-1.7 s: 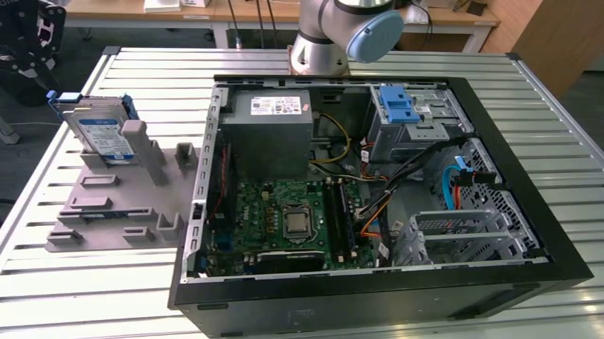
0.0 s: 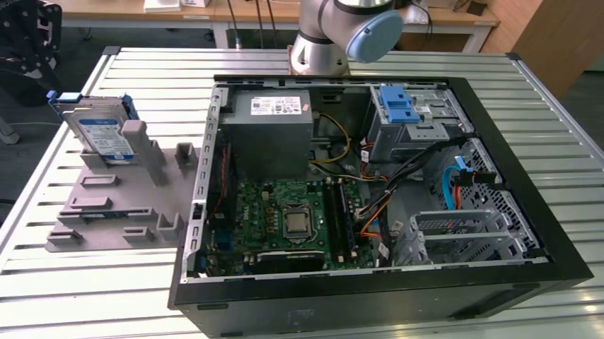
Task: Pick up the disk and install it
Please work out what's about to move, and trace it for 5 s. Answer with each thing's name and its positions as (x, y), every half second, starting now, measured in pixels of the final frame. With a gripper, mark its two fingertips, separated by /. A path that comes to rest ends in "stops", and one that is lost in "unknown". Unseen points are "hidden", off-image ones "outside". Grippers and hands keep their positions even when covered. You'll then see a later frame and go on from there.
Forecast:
gripper: (58, 90)/(57, 90) (59, 90)/(59, 90) (60, 91)/(59, 91) (63, 92)/(62, 93) (67, 88)/(58, 97) (72, 83)/(54, 103) (75, 83)/(55, 107) (76, 84)/(58, 108) (77, 86)/(59, 110) stops

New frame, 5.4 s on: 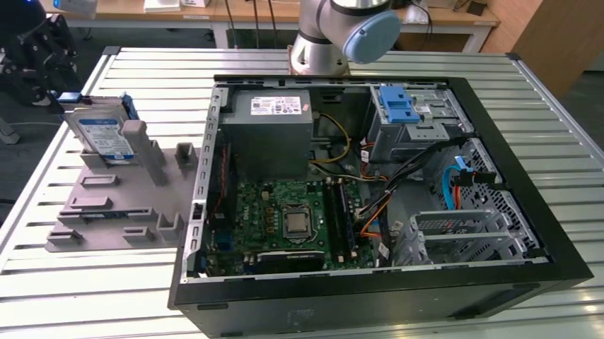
gripper: (79, 92)/(62, 115) (80, 93)/(64, 116) (81, 97)/(67, 116) (81, 100)/(68, 119) (82, 101)/(68, 120) (83, 102)/(69, 121) (84, 103)/(71, 123) (84, 104)/(71, 123) (84, 104)/(71, 124) stops

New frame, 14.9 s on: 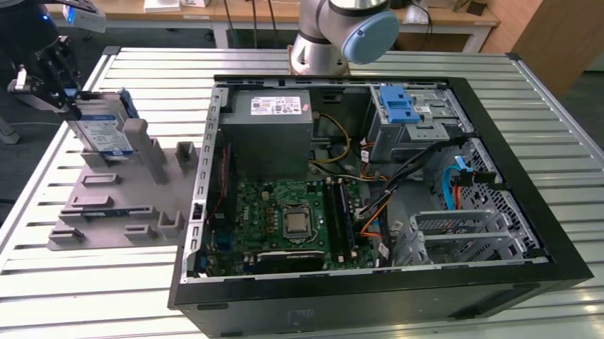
hard disk in blue caddy: (99, 124) (98, 122) (97, 120) (96, 119) (96, 118) (95, 117) (94, 115) (93, 113) stops
gripper: (84, 110)/(78, 122) (83, 108)/(77, 120) (81, 105)/(75, 117) (80, 104)/(74, 116) (80, 104)/(74, 116) (79, 103)/(73, 115) (77, 100)/(71, 111) (76, 98)/(69, 109) stops

